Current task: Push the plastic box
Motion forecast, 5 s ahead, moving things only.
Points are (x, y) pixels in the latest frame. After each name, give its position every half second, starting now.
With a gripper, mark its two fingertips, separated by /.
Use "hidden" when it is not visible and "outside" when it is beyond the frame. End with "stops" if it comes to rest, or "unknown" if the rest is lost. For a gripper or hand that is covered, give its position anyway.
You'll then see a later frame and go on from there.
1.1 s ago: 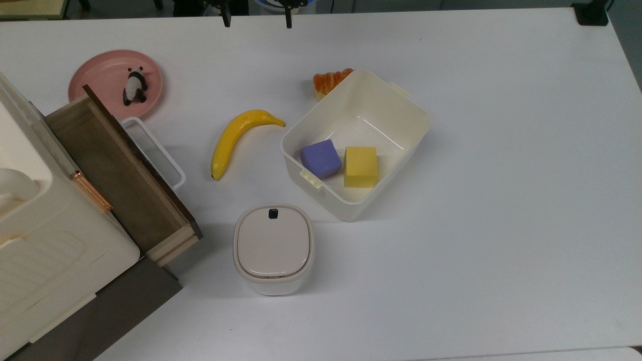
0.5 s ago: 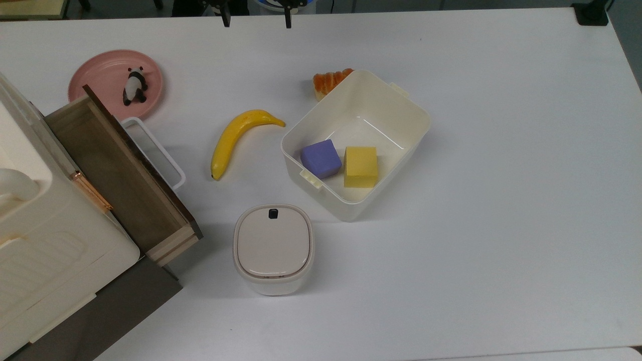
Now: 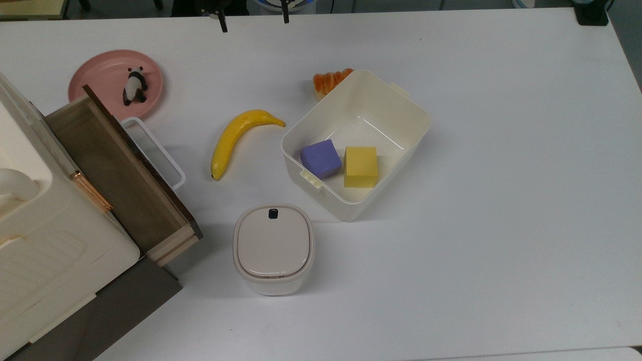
cream plastic box: (355, 144) (355, 144) (355, 144) (355, 144) (355, 144) (357, 145) (367, 150) (388, 162) (407, 173) (425, 183) (434, 187)
purple cube: (321, 159) (321, 159) (321, 159) (321, 159) (321, 159) (322, 161) (332, 166) (351, 178) (370, 191) (387, 201) (395, 205)
yellow cube: (361, 166) (361, 166) (361, 166) (361, 166) (361, 166) (363, 167) (373, 171) (392, 183) (411, 193) (428, 201) (437, 206)
gripper: (228, 29)/(283, 21) (235, 51)/(281, 28) (254, 87)/(292, 61) (266, 99)/(299, 72) (277, 106)/(307, 78) (287, 122)/(315, 93) (305, 132)/(330, 102) (324, 148)/(348, 119) (339, 157)/(362, 127) (366, 167)/(386, 136) (364, 169)/(386, 140)

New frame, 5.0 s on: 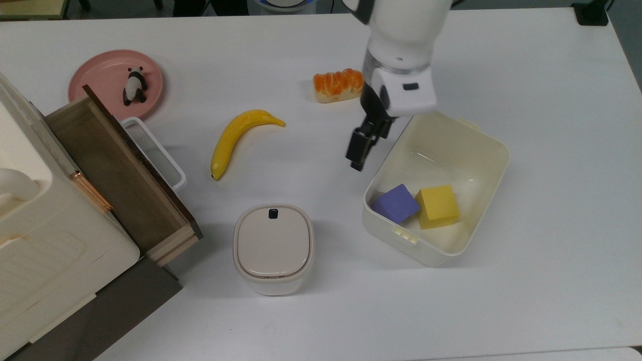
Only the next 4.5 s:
gripper: (360, 167)/(382, 137) (303, 93)/(344, 71) (278, 54)/(332, 52) (254, 39)/(308, 43) (256, 41)/(309, 45) (250, 40)/(303, 44) stops

